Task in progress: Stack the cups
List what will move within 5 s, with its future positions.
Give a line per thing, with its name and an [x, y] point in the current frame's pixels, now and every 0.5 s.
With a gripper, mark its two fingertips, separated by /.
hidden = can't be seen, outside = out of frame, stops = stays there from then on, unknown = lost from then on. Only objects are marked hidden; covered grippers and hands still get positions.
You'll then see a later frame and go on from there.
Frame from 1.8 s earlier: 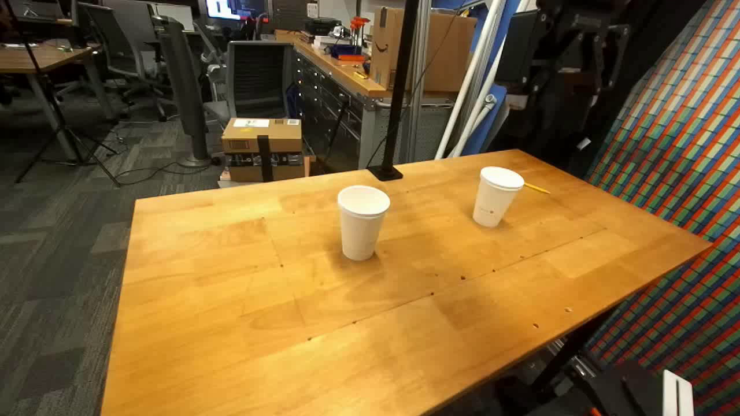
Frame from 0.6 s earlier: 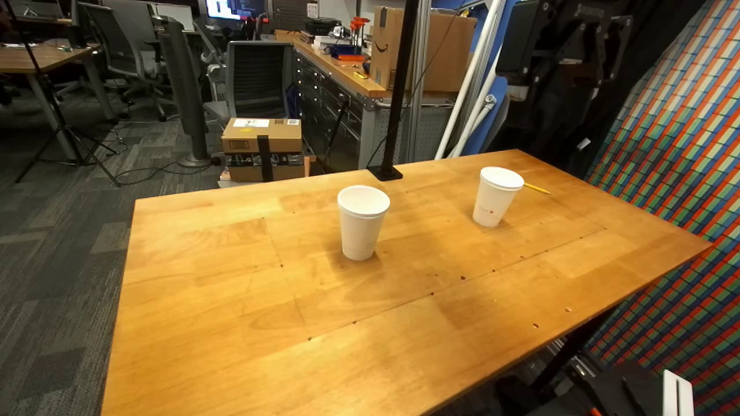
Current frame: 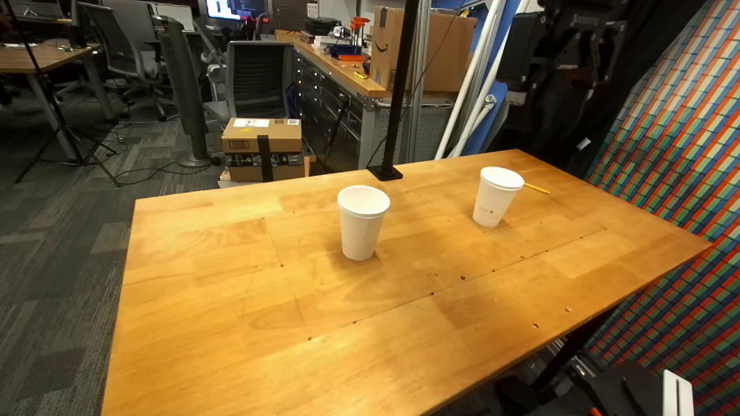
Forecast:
gripper: [567, 121]/[518, 128] [570, 118]/[531, 124] [550, 123]/[519, 130] [533, 134]/[506, 144] [534, 134]/[507, 145] [535, 134]/[502, 143] [537, 138]/[503, 145] [529, 132]/[497, 138] [512, 148]/[481, 154] [511, 157]/[481, 164] [509, 163]/[477, 172]

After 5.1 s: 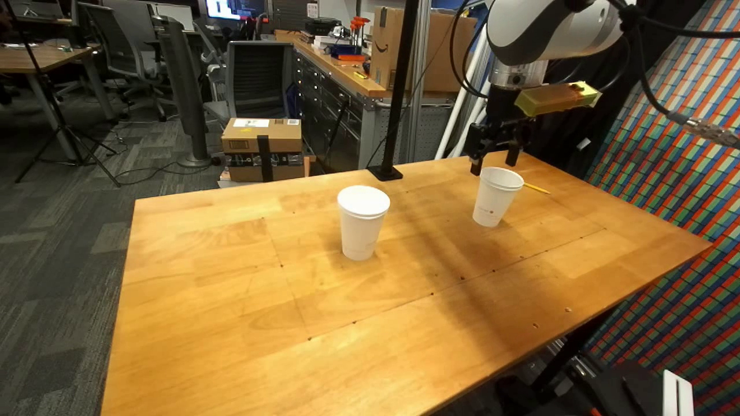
gripper: [509, 165]/[477, 174] [514, 183]/[481, 193] [514, 188]/[480, 196] [509, 186]/[477, 195] [499, 179]/[471, 190] [488, 179]/[464, 189] [492, 185]/[470, 195] [495, 188]/[473, 197] [486, 189]/[473, 194] [482, 186]/[482, 186] [486, 186]/[486, 186]

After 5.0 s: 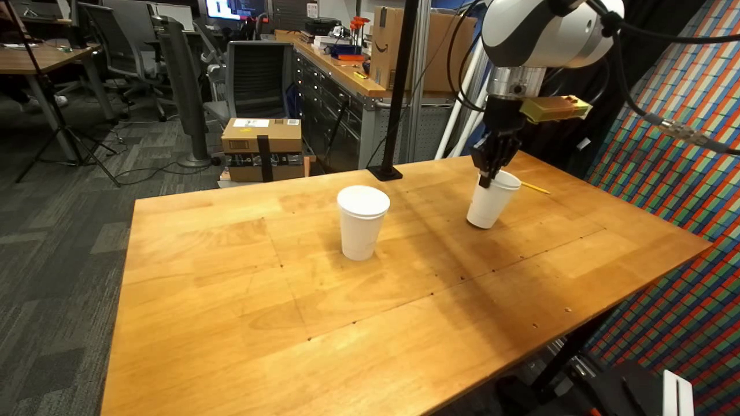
white paper cup: [493, 199] [485, 185] [460, 155] [434, 139] [413, 128] [394, 133] [381, 139] [378, 145] [374, 151] [373, 158] [372, 165]
gripper: [486, 186]/[486, 186] [479, 171]/[479, 171] [455, 140]/[455, 140] [429, 120]/[429, 120] [408, 113]/[408, 113] [386, 118]/[386, 118] [377, 123]/[377, 123] [380, 138]/[380, 138] [367, 141]/[367, 141] [366, 142]/[366, 142] [361, 152]/[361, 152]

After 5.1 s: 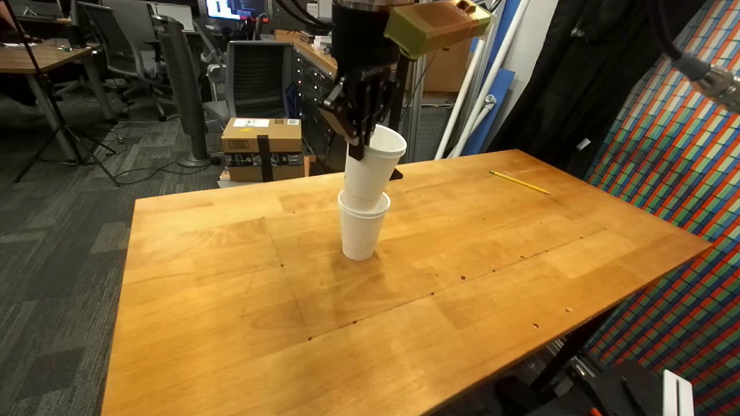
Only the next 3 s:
white paper cup: [372, 166] [370, 182] [367, 198] [363, 209] [356, 215] stops
gripper: [359, 154]/[359, 154] [349, 169]/[349, 169] [350, 182]/[350, 183] [367, 170]/[348, 179] [402, 122]/[364, 134] [476, 83]/[435, 87] [473, 88]/[433, 92]

